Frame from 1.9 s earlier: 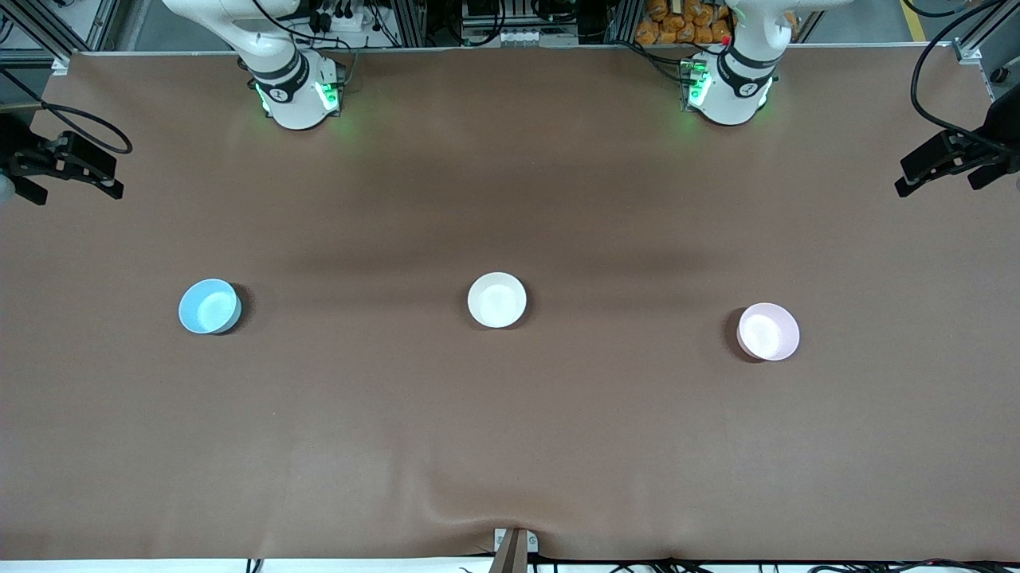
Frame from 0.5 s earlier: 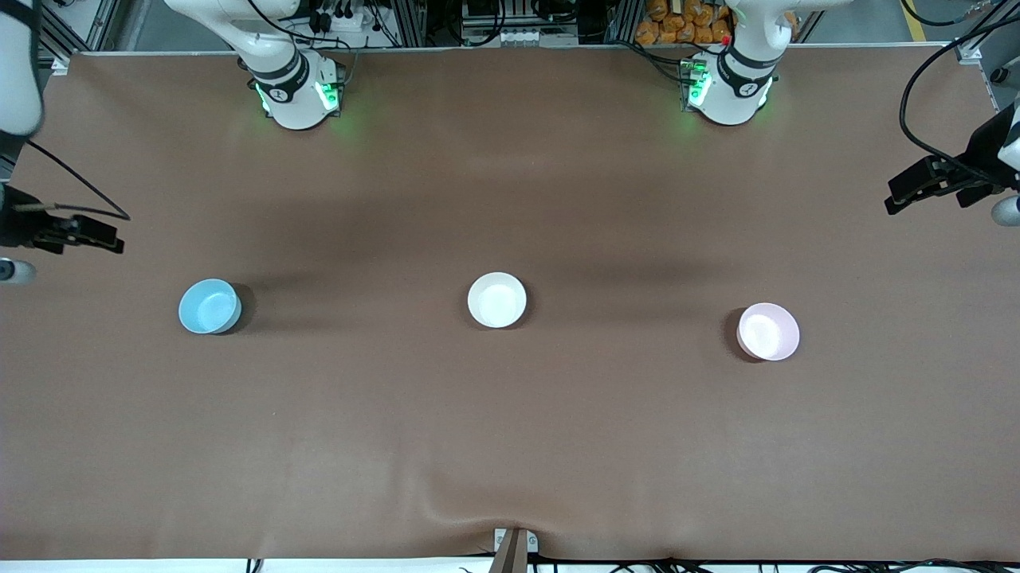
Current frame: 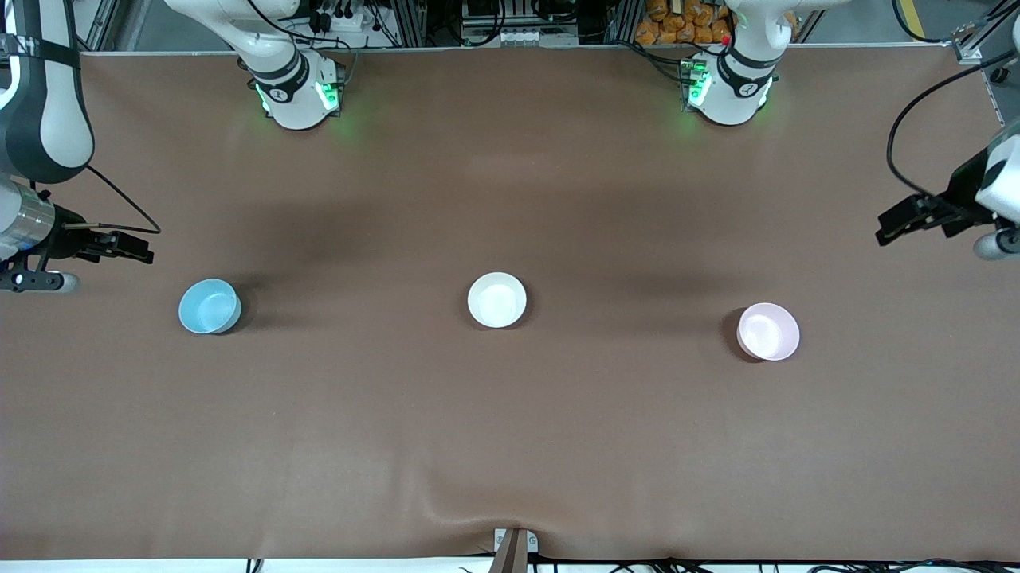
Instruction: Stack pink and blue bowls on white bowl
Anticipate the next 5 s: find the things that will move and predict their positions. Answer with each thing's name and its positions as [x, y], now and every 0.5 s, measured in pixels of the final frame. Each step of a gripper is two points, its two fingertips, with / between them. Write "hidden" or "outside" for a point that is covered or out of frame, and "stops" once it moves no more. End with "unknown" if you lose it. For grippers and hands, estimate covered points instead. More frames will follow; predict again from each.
robot's left gripper: [882, 240]/[943, 232] [861, 260]/[918, 251] [857, 260]/[912, 252] [867, 260]/[922, 251] [871, 259]/[927, 250] [862, 257]/[917, 249] [831, 279]/[881, 272] [797, 315]/[840, 309] [780, 323]/[819, 318] [784, 322]/[792, 321] [784, 326]/[785, 326]
robot's right gripper: [100, 258]/[149, 258] [99, 259]/[148, 260] [98, 258]/[147, 259] [95, 257]/[144, 258] [105, 266]/[153, 268] [126, 280]/[170, 282] [150, 296]/[183, 299] [169, 305]/[195, 306] [175, 305]/[195, 305] [188, 306]/[193, 306] [190, 307]/[191, 307]

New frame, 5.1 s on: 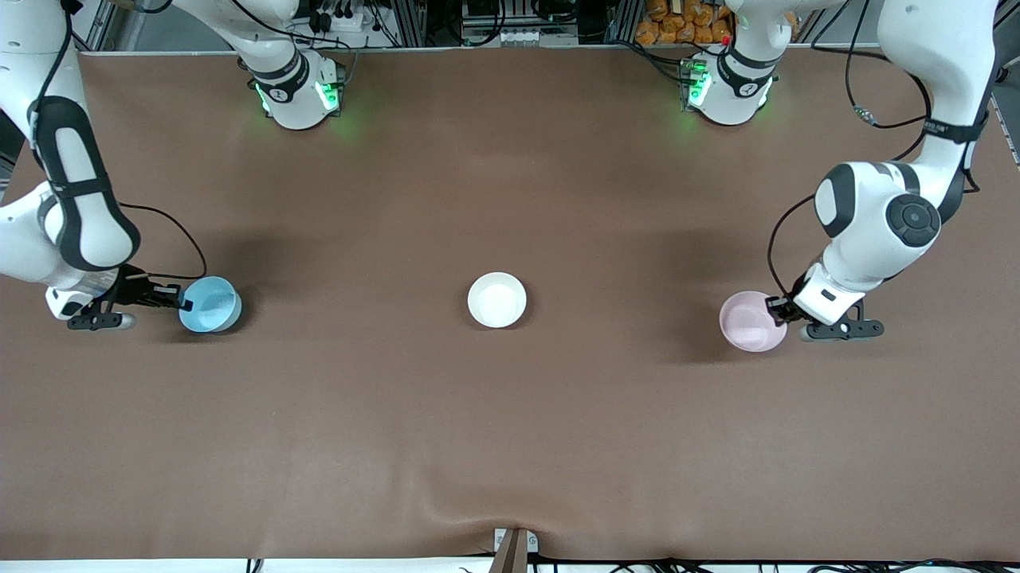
pink bowl: [752, 322] [666, 303] [576, 293] [517, 297] [496, 300] stops
blue bowl: [210, 304] [204, 304] [203, 302] [212, 303] [226, 304] [237, 300] [248, 297] [250, 295] [267, 296] [322, 297] [390, 295]
robot's left gripper: [777, 323]/[779, 323] [693, 303]/[695, 303] [596, 290]/[597, 289] [542, 295]/[543, 295] [523, 295]/[524, 295] [522, 298]/[523, 298] [518, 294]/[519, 294] [520, 295]/[521, 295] [509, 301]/[538, 296] [610, 321]/[657, 301] [744, 279]/[802, 257]
robot's right gripper: [188, 306]/[189, 306] [182, 307]/[183, 306] [180, 304]/[181, 304] [191, 302]/[191, 302] [207, 301]/[208, 301] [213, 295]/[213, 295] [224, 291]/[224, 291] [228, 287]/[229, 288] [239, 287]/[240, 287] [299, 285]/[300, 286] [368, 279]/[369, 279]

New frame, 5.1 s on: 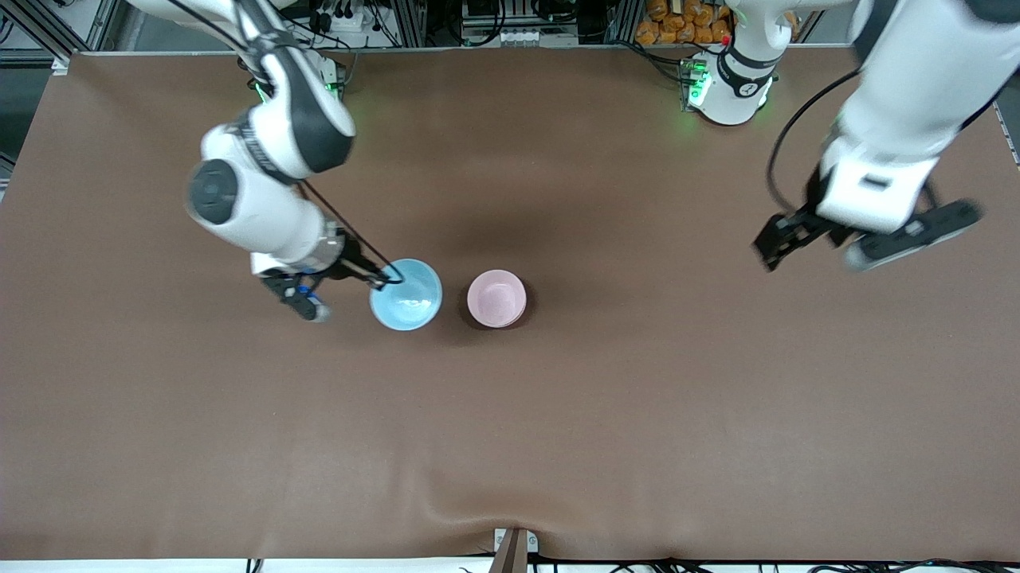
blue bowl: [406, 294] [459, 297] [487, 297] [494, 297] stops
robot's left gripper: [772, 264]/[831, 241] [855, 242]/[917, 222] [896, 241]/[961, 226] [898, 236]/[965, 221] [911, 225]/[978, 209] [910, 224]/[977, 209] [910, 224]/[977, 209] [909, 224]/[976, 209] [909, 224]/[976, 209] [902, 219]/[969, 203] [870, 212]/[934, 201]
robot's right gripper: [387, 279]/[387, 279] [448, 287]/[448, 287] [466, 279]/[467, 280] [475, 278]/[476, 279] [472, 277]/[481, 285] [436, 274]/[467, 305] [336, 288]/[376, 318] [185, 277]/[235, 294] [88, 245]/[149, 246] [37, 176]/[104, 176] [38, 179]/[108, 181]

